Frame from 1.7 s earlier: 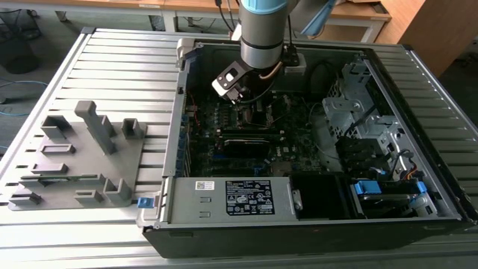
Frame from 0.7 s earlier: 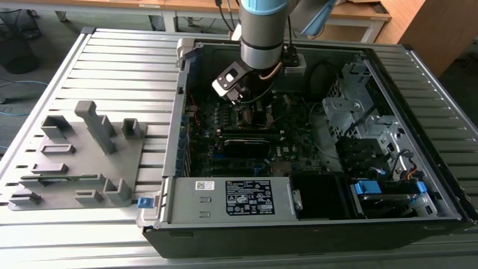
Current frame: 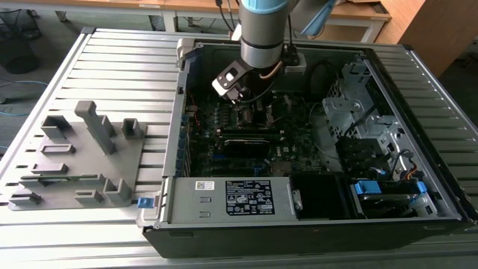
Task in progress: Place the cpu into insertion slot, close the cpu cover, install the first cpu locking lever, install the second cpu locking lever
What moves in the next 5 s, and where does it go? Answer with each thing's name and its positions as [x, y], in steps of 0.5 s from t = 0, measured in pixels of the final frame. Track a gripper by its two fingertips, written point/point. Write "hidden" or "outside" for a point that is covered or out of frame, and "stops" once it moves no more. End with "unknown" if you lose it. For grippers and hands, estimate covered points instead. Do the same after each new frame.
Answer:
gripper: [255, 133]/[253, 115] [256, 131]/[254, 113] [256, 128]/[254, 111] [256, 127]/[254, 110] [256, 127]/[254, 110] [256, 126]/[254, 112] [256, 124]/[255, 115] [255, 121]/[255, 118] stops

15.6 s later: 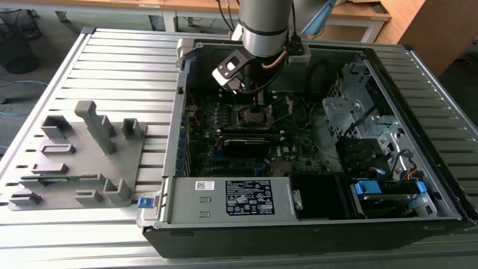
gripper: [255, 120]/[255, 119] [255, 120]/[255, 119] [255, 119]/[255, 119] [256, 118]/[256, 118] [256, 117]/[256, 116] [256, 116]/[256, 116] [256, 116]/[256, 115] [257, 113]/[257, 113] [257, 110]/[257, 109] stops

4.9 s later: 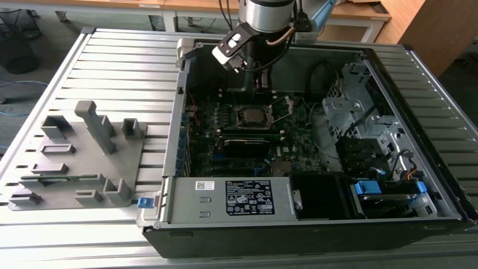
gripper: [258, 107]/[258, 107] [258, 107]/[258, 107] [260, 107]/[260, 107] [264, 107]/[264, 107] [267, 107]/[267, 107] [271, 107]/[271, 107] [276, 107]/[276, 107] [281, 107]/[281, 107] [287, 107]/[287, 106] [292, 107]/[292, 106] [298, 106]/[297, 106]

